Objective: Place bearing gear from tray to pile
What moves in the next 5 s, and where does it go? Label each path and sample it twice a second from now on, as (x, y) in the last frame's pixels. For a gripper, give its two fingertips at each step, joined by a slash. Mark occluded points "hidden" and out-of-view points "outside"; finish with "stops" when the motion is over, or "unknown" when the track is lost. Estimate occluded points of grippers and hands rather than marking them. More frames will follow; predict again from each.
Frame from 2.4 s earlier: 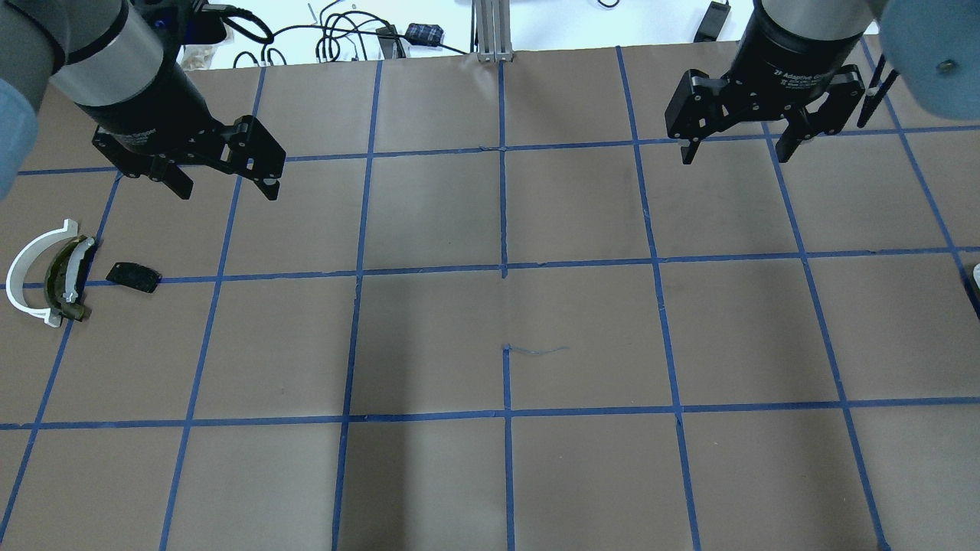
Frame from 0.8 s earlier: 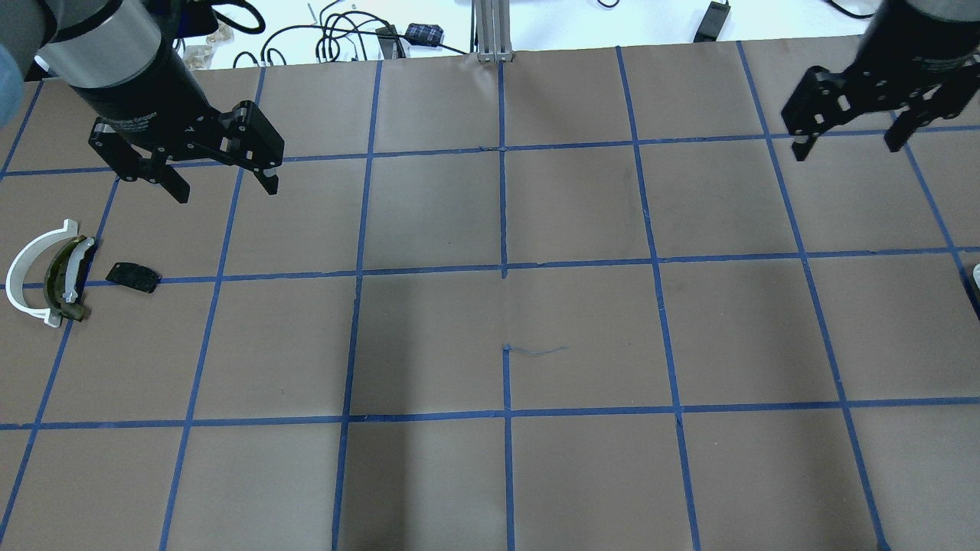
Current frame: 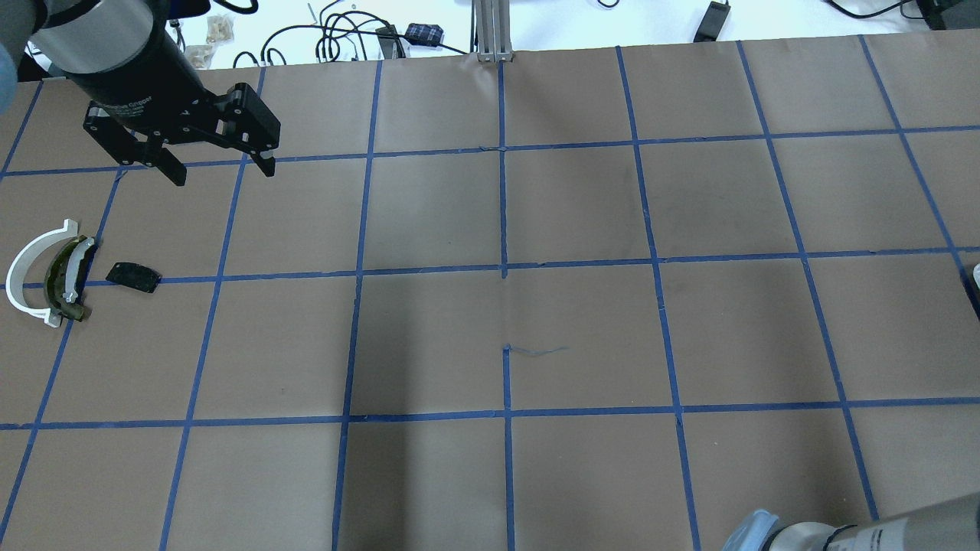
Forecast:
robot's left gripper: (188, 180)/(269, 171) (187, 183)/(268, 175) (188, 188)/(270, 180) (188, 189)/(270, 181) (189, 189)/(270, 182) (188, 189)/(270, 182) (187, 188)/(269, 181) (187, 189)/(269, 182) (185, 190)/(268, 183) (189, 215)/(272, 207) (192, 221)/(274, 212)
robot's right gripper: outside outside outside outside outside outside outside outside (781, 210)/(800, 209) (595, 237)/(611, 238) (518, 273)/(532, 274)

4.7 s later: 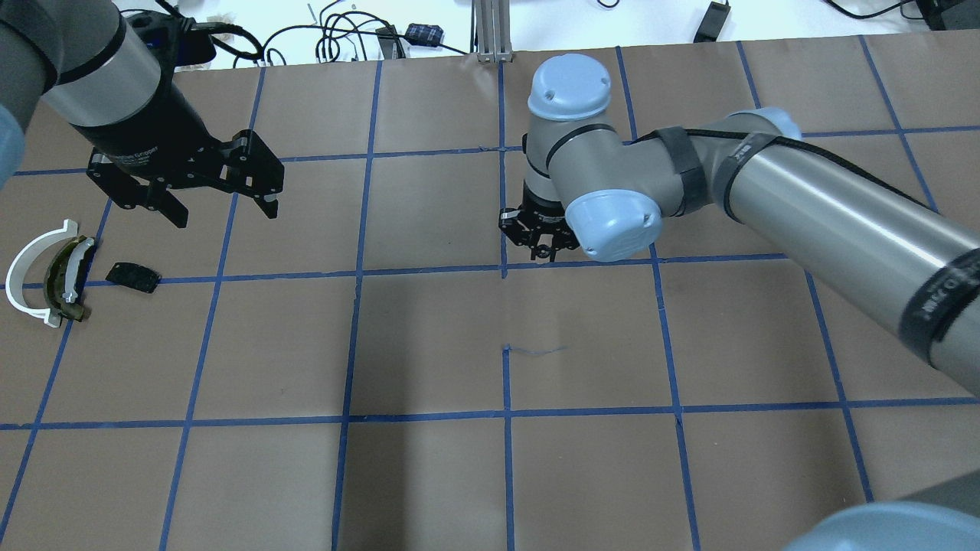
small black bearing gear: (542, 254) (515, 268) (490, 282) (490, 282) (490, 282) (490, 282) (490, 282) (490, 282) (490, 282) (490, 282) hidden
robot's left gripper: (190, 220)/(272, 211) (193, 220)/(274, 212) (196, 212)/(277, 203) (296, 217)/(366, 206) (421, 254)/(480, 239) (459, 275)/(513, 262) (466, 274)/(518, 261) (471, 283)/(522, 272) (479, 286)/(515, 278) (488, 286)/(507, 282) (484, 274)/(501, 270)
robot's right gripper: (549, 256)/(564, 257) (504, 282)/(518, 283) (502, 264)/(544, 266) (608, 205)/(671, 205) (814, 186)/(884, 179) outside outside outside outside outside outside

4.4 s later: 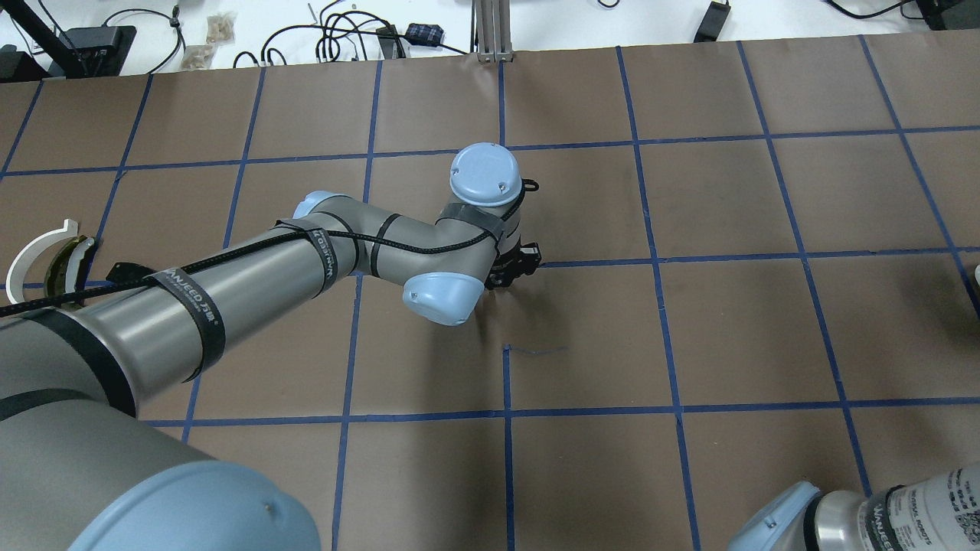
small black bearing gear: (490, 282) hidden hidden hidden hidden (165, 315) (165, 315) (165, 315) (165, 315) (165, 315) hidden
small black bearing gear: hidden hidden hidden hidden (630, 263) (536, 289) (510, 307) stops
robot's left gripper: (486, 286)/(509, 281) (488, 275)/(505, 271) (402, 251)/(421, 250) (216, 255)/(235, 255) (147, 295)/(163, 295) (146, 312)/(167, 313) (108, 279)/(158, 278) (183, 231)/(239, 226) (289, 234)/(347, 225) (429, 275)/(486, 268) (478, 315)/(532, 313)
robot's right gripper: outside outside outside (803, 234)/(824, 235) (628, 266)/(646, 267) (541, 293)/(556, 295) (516, 310)/(530, 311) (503, 298)/(537, 300) (547, 212)/(613, 214) (653, 178)/(735, 173) (673, 176)/(758, 171)

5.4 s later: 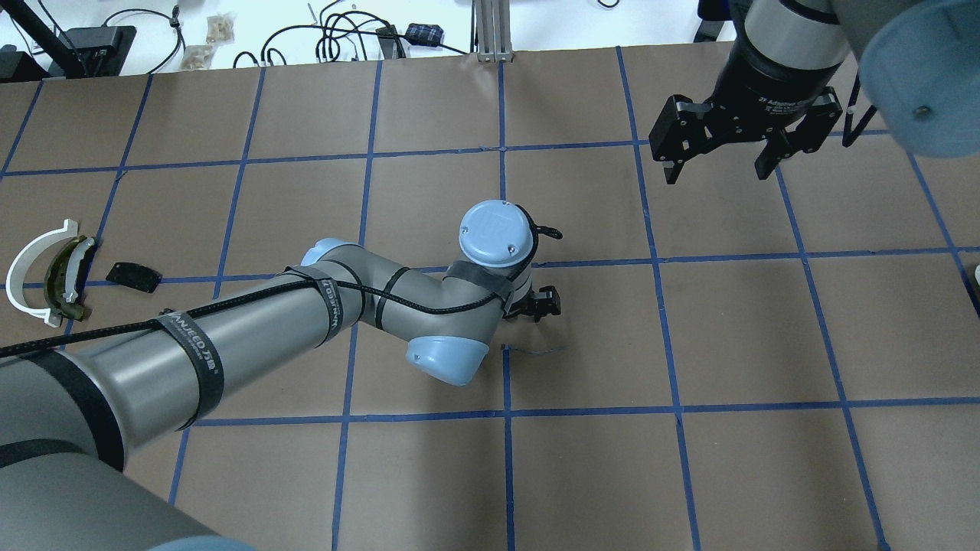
small black bearing gear: (507, 309) (507, 309) (507, 309) hidden hidden hidden hidden hidden hidden hidden (153, 312)
robot's left gripper: (482, 319)/(535, 317) (489, 313)/(531, 311) (493, 312)/(523, 311) (492, 305)/(510, 304) (386, 262)/(404, 262) (194, 268)/(212, 267) (121, 309)/(138, 308) (136, 321)/(152, 320) (144, 317)/(159, 316) (136, 309)/(162, 308) (115, 274)/(156, 273)
robot's right gripper: (673, 179)/(758, 173) (679, 181)/(764, 174) (694, 169)/(781, 164) (699, 165)/(786, 161) (695, 162)/(782, 158) (690, 160)/(775, 156) (688, 150)/(773, 147) stops

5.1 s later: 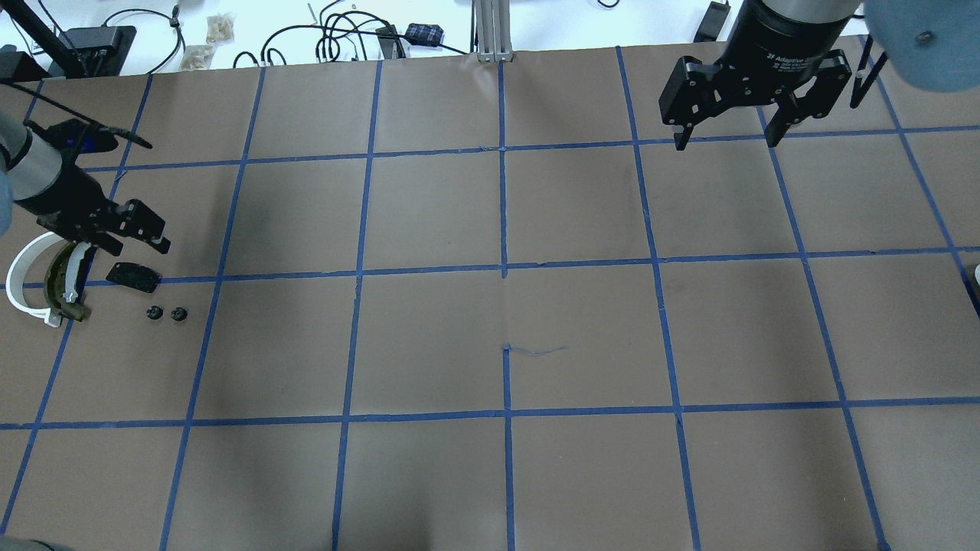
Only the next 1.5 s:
robot's left gripper: (122, 254)/(167, 252) (186, 205)/(253, 199) (236, 203)/(313, 193) (203, 175)/(283, 156)

